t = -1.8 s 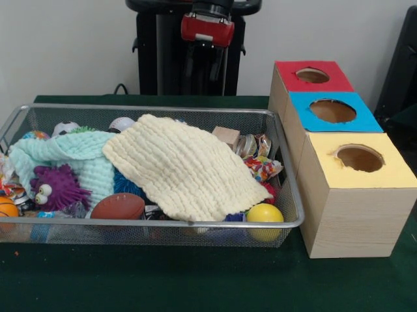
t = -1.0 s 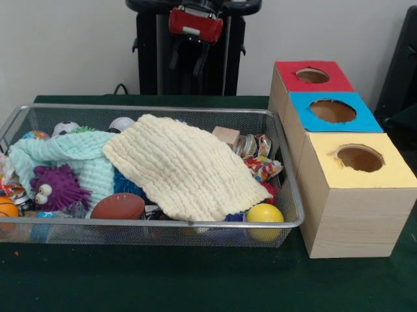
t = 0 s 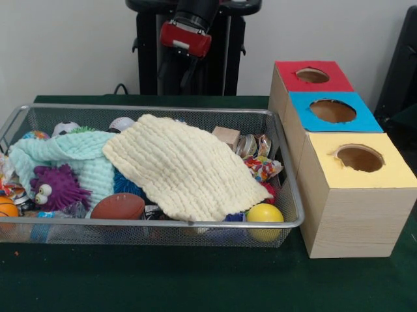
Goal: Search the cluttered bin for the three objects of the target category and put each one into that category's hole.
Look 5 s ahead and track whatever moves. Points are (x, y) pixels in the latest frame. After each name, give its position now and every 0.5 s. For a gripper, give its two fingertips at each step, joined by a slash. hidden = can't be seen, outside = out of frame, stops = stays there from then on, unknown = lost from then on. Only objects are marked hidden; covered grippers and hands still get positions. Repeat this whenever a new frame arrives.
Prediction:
gripper: (178, 84)/(160, 77) (170, 89)/(152, 83) (166, 92)/(147, 85) (169, 93)/(151, 85) (172, 99)/(153, 91) (177, 104)/(157, 99) (177, 104)/(158, 100) (189, 101)/(169, 98) (199, 92)/(180, 92) (200, 88)/(180, 89) (192, 94)/(171, 93)

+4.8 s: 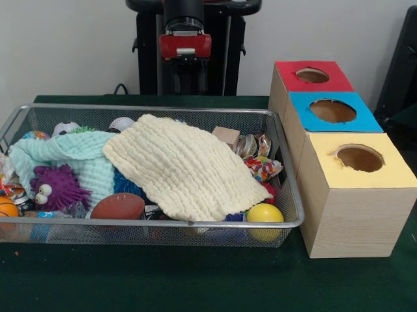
crushed clear plastic bottle: hidden hidden hidden hidden hidden hidden hidden hidden (180, 128) (184, 129) (188, 125)
wire mesh bin of assorted items: (145, 175) (145, 175) (145, 175) (145, 175) (145, 175) (145, 175) (145, 175) (144, 176) (142, 180) (140, 185) (140, 185)
gripper: (199, 89)/(178, 90) (175, 99)/(156, 97) (151, 96)/(134, 91) (156, 96)/(139, 92) (164, 101)/(147, 98) (174, 107)/(157, 105) (176, 110)/(158, 110) (176, 114)/(159, 112) (175, 124)/(157, 122) (178, 130)/(160, 127) (174, 133)/(159, 130)

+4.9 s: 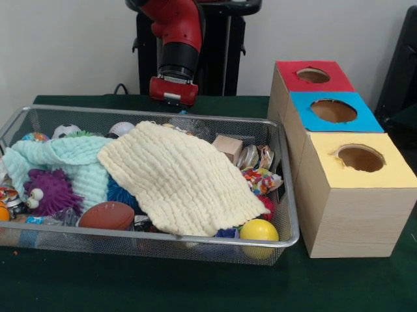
crushed clear plastic bottle: (189, 125) (184, 123) (184, 124) (183, 126) (184, 127) (184, 127) (183, 127) (180, 127) (175, 126) (171, 125) (164, 124)
gripper: (172, 133)/(161, 131) (166, 132)/(166, 132) (165, 129)/(165, 129) (160, 116)/(160, 116) (161, 102)/(161, 102) (170, 110)/(170, 110) (184, 119)/(184, 119) (188, 122)/(175, 121) (191, 122)/(172, 121) (188, 121)/(170, 119) (177, 120)/(160, 116)

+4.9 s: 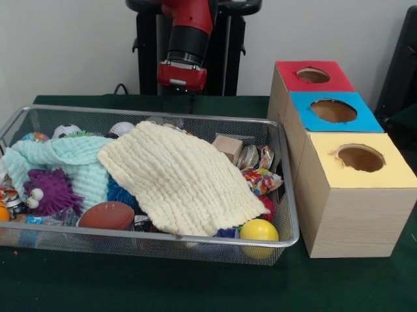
crushed clear plastic bottle: (166, 124) (159, 123) (156, 122) (152, 118) (148, 115) (147, 114) (147, 114) (148, 113) (152, 113) (154, 113) (150, 112)
gripper: (183, 120)/(165, 117) (175, 120)/(158, 115) (173, 120)/(156, 114) (169, 118)/(153, 112) (165, 116)/(149, 109) (154, 111)/(154, 111) (154, 111)/(154, 111) (156, 111)/(156, 111) (171, 115)/(171, 115) (178, 116)/(178, 116) (165, 110)/(165, 110)

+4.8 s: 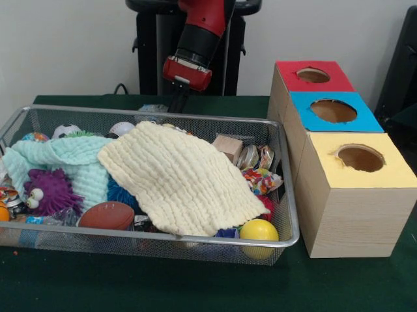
crushed clear plastic bottle: (152, 113) (146, 110) (141, 108) (141, 108) (141, 108) (141, 108) (141, 108) (141, 108) (139, 108) (134, 107) (132, 107)
gripper: (171, 113)/(171, 113) (156, 101)/(156, 101) (157, 99)/(157, 99) (166, 103)/(156, 96) (168, 104)/(155, 95) (168, 104)/(154, 95) (168, 104)/(155, 95) (166, 104)/(152, 94) (160, 103)/(147, 93) (145, 99)/(134, 89) (137, 97)/(127, 86)

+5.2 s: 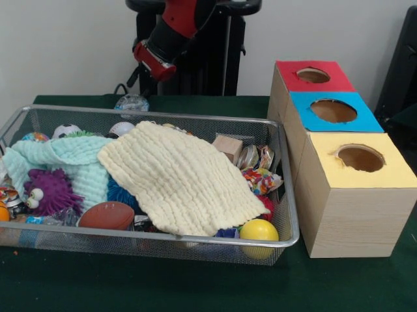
crushed clear plastic bottle: (132, 107) (132, 107) (130, 115) stops
gripper: (138, 97)/(128, 86) (148, 102)/(135, 93) (169, 116)/(152, 111) (172, 117)/(155, 113) (159, 115)/(143, 109) (154, 112)/(139, 103) (153, 111)/(139, 102) (154, 96)/(140, 86) (153, 87)/(140, 76) (147, 88)/(134, 78) (149, 100)/(133, 92)

